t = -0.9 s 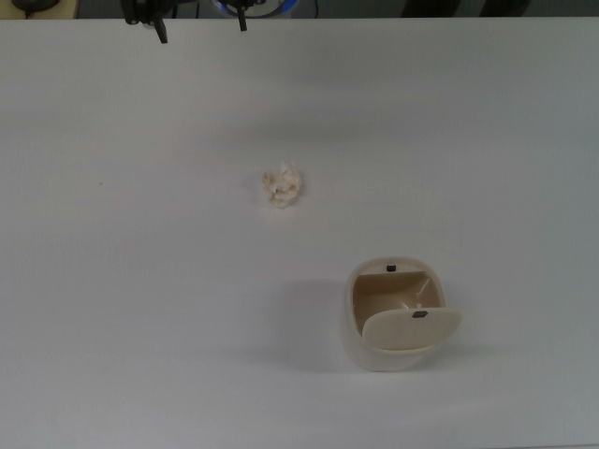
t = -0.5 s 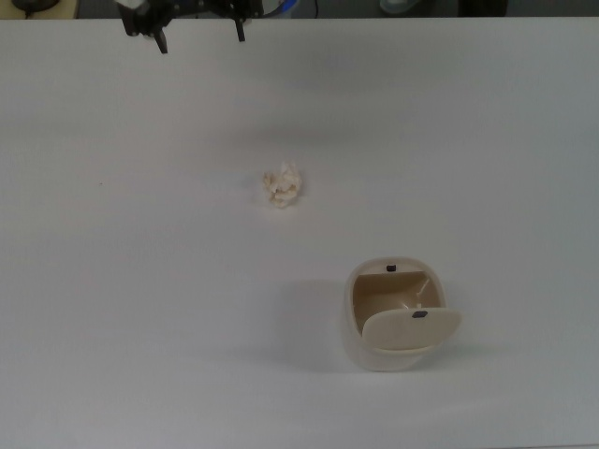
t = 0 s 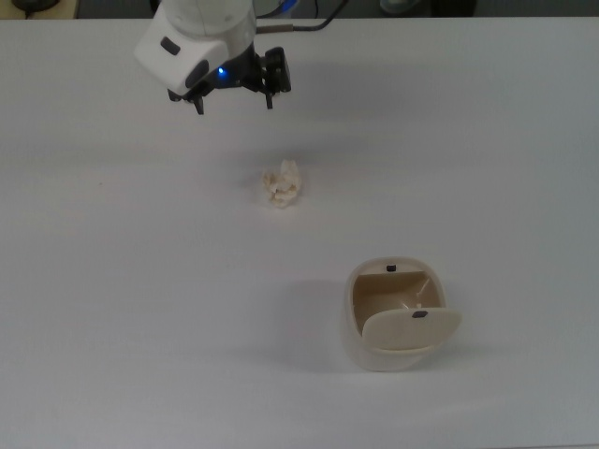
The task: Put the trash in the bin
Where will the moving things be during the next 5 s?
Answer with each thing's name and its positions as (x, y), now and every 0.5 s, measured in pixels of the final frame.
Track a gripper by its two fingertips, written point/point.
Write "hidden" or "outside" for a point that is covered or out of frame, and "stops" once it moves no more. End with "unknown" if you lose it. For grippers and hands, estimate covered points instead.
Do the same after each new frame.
crumpled white tissue: (282, 185) (282, 185) (282, 185) (281, 185) (280, 189) (277, 196) (282, 198) (345, 208) (384, 258) (397, 285) (380, 311)
gripper: (203, 108)/(266, 104) (232, 149)/(289, 148) (247, 158)/(301, 159) (244, 175)/(295, 177) (258, 186)/(296, 188) (268, 193)/(284, 195) (269, 202)/(288, 206) (338, 211)/(357, 217) (376, 268)/(395, 275) (382, 293)/(409, 302) (368, 271)/(432, 294)

